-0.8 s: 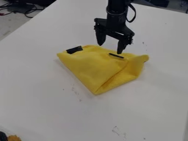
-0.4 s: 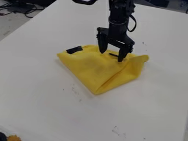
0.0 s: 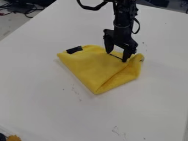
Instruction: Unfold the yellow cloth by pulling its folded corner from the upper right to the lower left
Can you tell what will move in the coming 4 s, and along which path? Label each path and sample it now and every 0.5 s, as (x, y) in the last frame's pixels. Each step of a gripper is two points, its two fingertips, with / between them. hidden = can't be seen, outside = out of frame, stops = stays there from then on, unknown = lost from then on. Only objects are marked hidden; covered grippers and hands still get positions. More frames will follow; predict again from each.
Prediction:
yellow cloth: (101, 67) (101, 67) (101, 66) (99, 65) (99, 65) (99, 66) (98, 69) (93, 74) (88, 79)
black robot gripper: (108, 54)/(124, 62) (108, 55)/(124, 63) (109, 55)/(123, 63) (108, 53)/(120, 60) (101, 51)/(110, 57) (92, 49)/(99, 52) (80, 56)/(86, 58) (62, 77)/(71, 79) (43, 97)/(56, 99)

